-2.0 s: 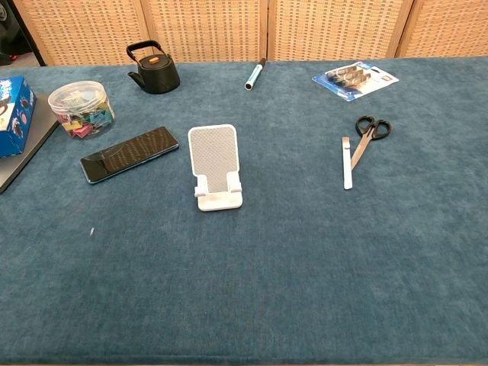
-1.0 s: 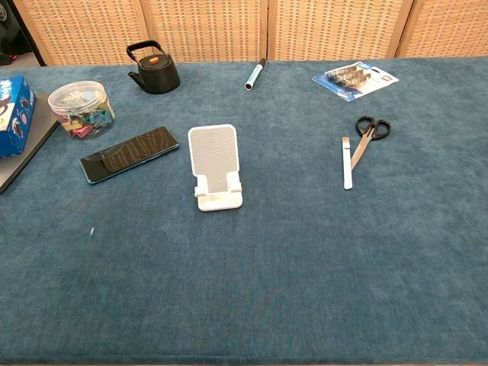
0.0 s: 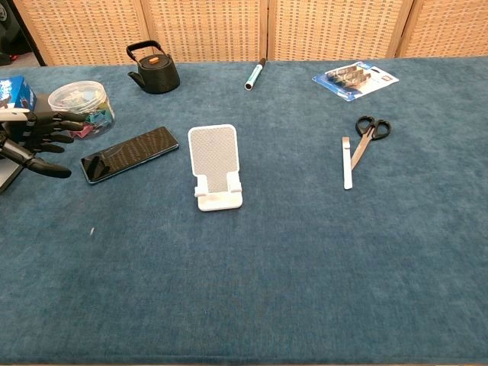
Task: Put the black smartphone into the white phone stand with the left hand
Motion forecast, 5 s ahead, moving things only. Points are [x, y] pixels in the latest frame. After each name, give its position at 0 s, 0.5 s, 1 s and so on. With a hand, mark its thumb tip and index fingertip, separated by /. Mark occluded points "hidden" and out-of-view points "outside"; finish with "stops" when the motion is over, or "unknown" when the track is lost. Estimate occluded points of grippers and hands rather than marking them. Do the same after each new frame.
black smartphone: [130, 155] [132, 155] [145, 154] [152, 156] [156, 156] [156, 156] [156, 156] [156, 156] [155, 157] [152, 159] [147, 144]
five-fingered robot left hand: [69, 174]/[85, 117] [89, 184]/[106, 127] [102, 200]/[124, 140] [103, 209]/[134, 137] [73, 186]/[123, 113] [71, 149]/[140, 98] [93, 158]/[169, 124] [115, 171]/[192, 146] [121, 174]/[194, 155] [127, 176]/[186, 160] [125, 164]/[172, 151]

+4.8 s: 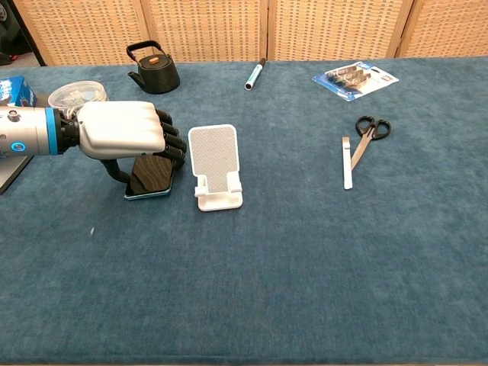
black smartphone: [152, 162] [141, 118] [146, 72] [167, 52] [192, 71] [205, 90] [214, 98] [208, 106] [208, 113] [208, 102] [208, 101]
five-fingered robot left hand: [130, 181]/[178, 168] [117, 139]/[165, 125] [116, 92]/[170, 81] [134, 69]/[198, 63] [161, 95]/[223, 96] [176, 118]/[235, 120] [186, 129]/[241, 132] [181, 135]/[236, 139] [181, 140]/[237, 144] [179, 129]/[239, 136] [178, 126]/[239, 135]

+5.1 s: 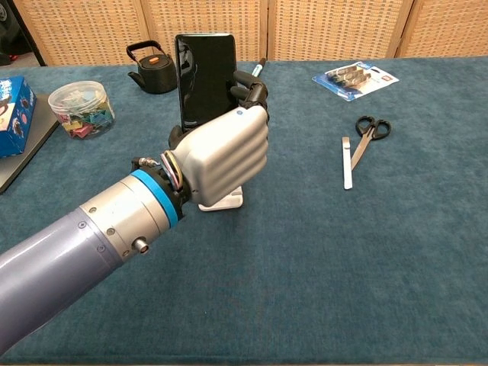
black smartphone: [208, 104] [213, 115] [210, 127] [207, 128] [208, 132] [210, 131] [208, 133] [204, 134] stops
five-fingered robot left hand: [178, 128]/[239, 137] [182, 139]/[245, 146] [180, 150]/[240, 156] [178, 152]/[239, 156] [178, 156]/[239, 159] [179, 154]/[242, 158] [177, 156]/[243, 159] [177, 159]/[247, 162] [171, 152]/[255, 151] [149, 116]/[247, 99] [139, 77]/[214, 18]

